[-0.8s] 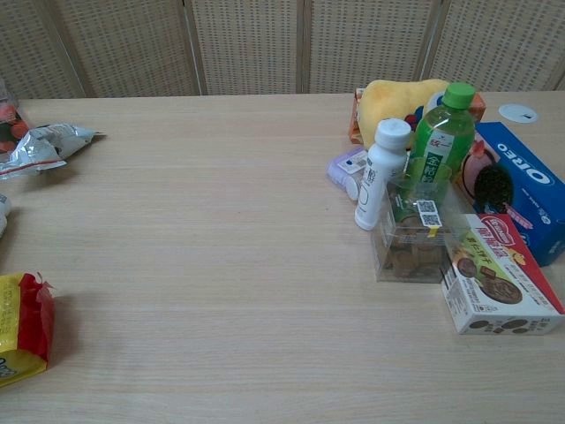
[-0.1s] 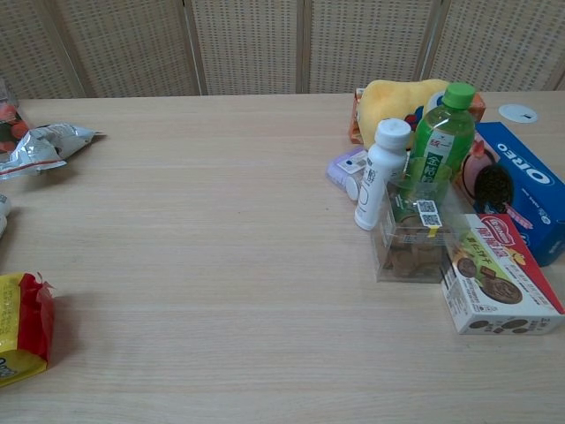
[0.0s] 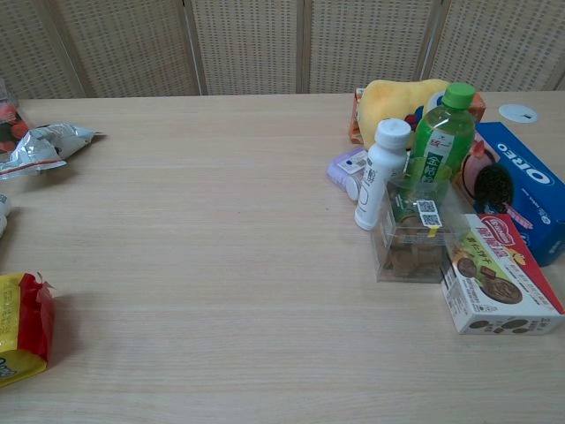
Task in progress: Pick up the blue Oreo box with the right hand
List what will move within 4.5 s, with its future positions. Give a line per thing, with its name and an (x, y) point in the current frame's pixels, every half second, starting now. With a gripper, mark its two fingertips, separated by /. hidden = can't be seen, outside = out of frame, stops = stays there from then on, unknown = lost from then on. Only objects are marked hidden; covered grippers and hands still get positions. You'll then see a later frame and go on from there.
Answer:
blue Oreo box: (515, 189) (515, 189) (515, 189) (515, 189) (516, 188) (521, 187) (525, 188) (534, 152) (539, 104) (530, 28)
right gripper: outside outside outside (524, 104)/(513, 189) (525, 124)/(511, 198) (525, 126)/(516, 202) (532, 135)/(531, 201) (550, 107)/(548, 164) (563, 84)/(561, 133) outside

